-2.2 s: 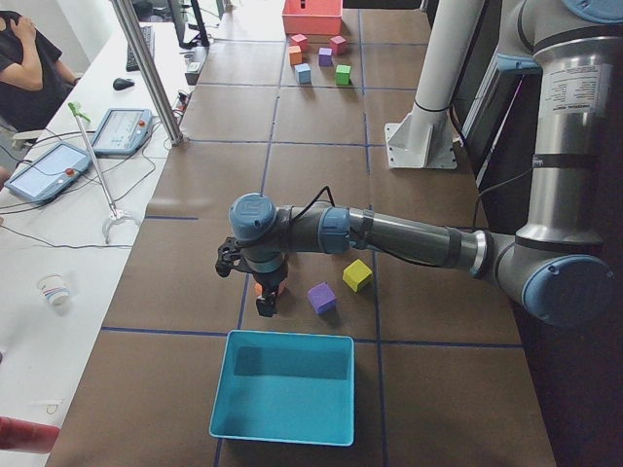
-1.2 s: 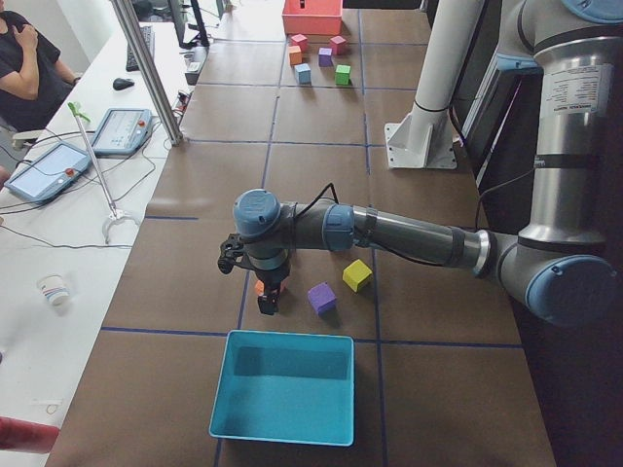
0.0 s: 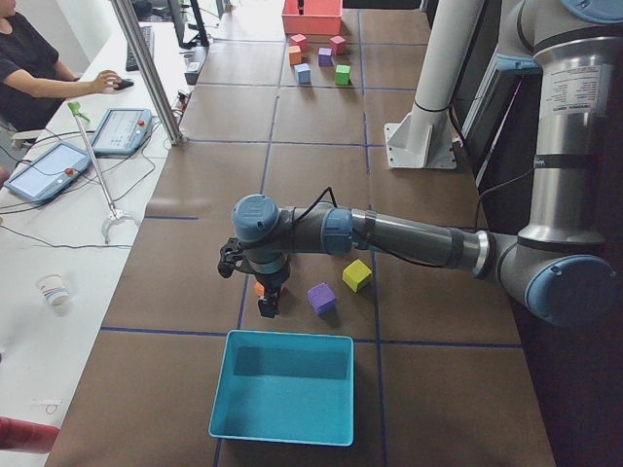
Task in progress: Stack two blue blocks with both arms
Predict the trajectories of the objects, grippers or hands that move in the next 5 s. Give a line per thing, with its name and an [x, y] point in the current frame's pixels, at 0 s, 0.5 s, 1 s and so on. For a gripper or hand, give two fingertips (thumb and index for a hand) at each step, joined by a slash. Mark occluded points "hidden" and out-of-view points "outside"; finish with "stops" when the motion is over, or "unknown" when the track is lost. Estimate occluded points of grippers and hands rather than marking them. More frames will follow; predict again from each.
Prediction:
light blue block: [303, 73] [303, 73] [303, 73] [303, 73] [303, 73] [301, 79] [299, 89] [295, 113] [296, 128] [297, 135] [298, 137]
hand on the left: [114, 84]/[123, 79] [117, 85]/[127, 81] [119, 86]/[129, 82] [119, 86]/[129, 82] [119, 86]/[129, 82] [121, 73]/[131, 69] [126, 50]/[134, 47] [126, 44]/[132, 38] [122, 68]/[130, 63] [120, 86]/[129, 83] [119, 86]/[129, 83]
robot's left gripper: [276, 312]/[286, 279] [275, 310]/[286, 277] [275, 308]/[285, 275] [274, 305]/[285, 273] [274, 305]/[285, 273] [274, 305]/[285, 272] [273, 301]/[284, 268] stops
robot's right gripper: [301, 15]/[300, 9] [296, 35]/[292, 28] [297, 57]/[292, 49] [303, 68]/[298, 59] [307, 75]/[302, 66] [308, 77]/[304, 71] [302, 84]/[300, 79] [299, 118]/[301, 113] [299, 134]/[302, 127] [301, 140]/[303, 133] [302, 143]/[305, 136]

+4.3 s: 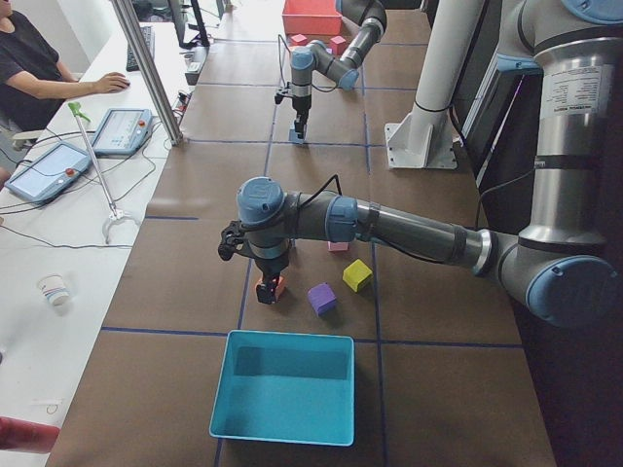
light blue block: [283, 244] [283, 244] [283, 244] [283, 244] [283, 244] [283, 244] [283, 244] [283, 244] [283, 244] [283, 233] [284, 207]
hand on the left: [120, 86]/[129, 83] [119, 86]/[129, 83] [119, 86]/[129, 83] [112, 85]/[122, 82] [97, 83]/[106, 81] [83, 82]/[90, 80] [75, 81]/[82, 80] [75, 81]/[81, 80] [75, 80]/[81, 78] [75, 80]/[81, 79] [74, 83]/[80, 84]
robot's left gripper: [273, 299]/[284, 267] [273, 299]/[284, 267] [273, 299]/[284, 267] [273, 299]/[284, 267] [272, 298]/[284, 266] [275, 274]/[289, 246] [274, 253]/[293, 232] [275, 250]/[293, 231] [277, 247]/[294, 228] [276, 250]/[292, 232] [280, 252]/[293, 237]
robot's right gripper: [300, 139]/[303, 132] [301, 142]/[304, 135] [303, 143]/[305, 136] [303, 143]/[305, 136] [302, 144]/[305, 132] [297, 116]/[301, 106] [300, 80]/[304, 72] stops

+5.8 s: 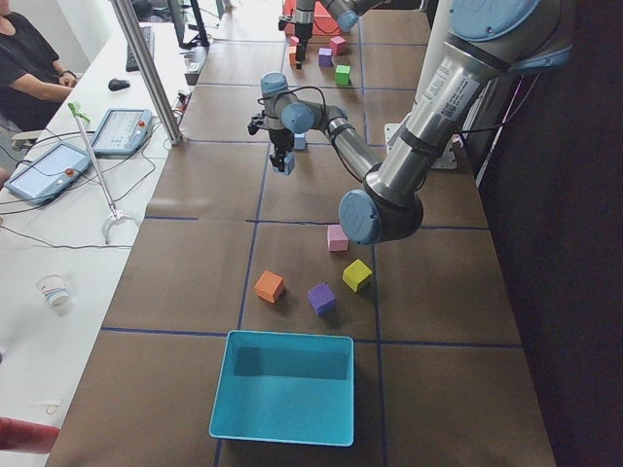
light blue block: [284, 162] [291, 139] [294, 131] [297, 124] stops
hand on the left: [72, 89]/[78, 91] [70, 90]/[76, 93] [68, 92]/[74, 94] [65, 93]/[71, 95] stops
hand on the right: [61, 79]/[64, 85] [40, 71]/[32, 77] [46, 76]/[40, 82] [51, 81]/[47, 87] [58, 84]/[57, 91] [62, 86]/[64, 93] stops
robot's left gripper: [281, 175]/[287, 165] [293, 142]/[296, 133] [298, 133]/[301, 124] [298, 132]/[300, 124] [297, 135]/[299, 127] [297, 136]/[299, 127] [297, 136]/[299, 127] [296, 137]/[300, 124] [294, 129]/[298, 113] [282, 136]/[289, 118] [258, 196]/[273, 176]
robot's right gripper: [299, 70]/[302, 62] [298, 65]/[301, 57] [299, 65]/[302, 57] [299, 65]/[302, 57] [299, 65]/[302, 57] [299, 66]/[302, 57] [299, 66]/[302, 57] [299, 66]/[302, 57] [299, 66]/[302, 57] [297, 62]/[300, 54] [294, 36]/[296, 29]

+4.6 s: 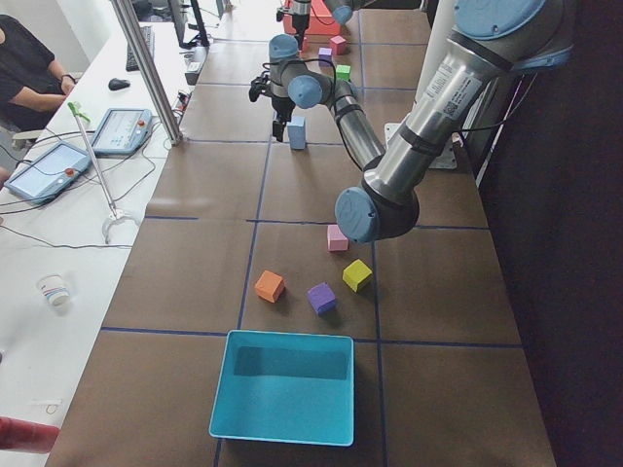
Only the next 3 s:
hand on the right: [63, 86]/[66, 93] [59, 86]/[61, 94] [56, 87]/[56, 94] [51, 88]/[51, 94] [28, 76]/[23, 83] [36, 75]/[32, 81] [70, 83]/[72, 88]
robot's left gripper: [280, 142]/[288, 124] [254, 209]/[270, 188] [251, 291]/[267, 262] [264, 312]/[278, 281] [265, 323]/[276, 289] stops
robot's right gripper: [296, 59]/[299, 51] [294, 32]/[296, 25] [298, 14]/[296, 7] [300, 8]/[298, 1] stops

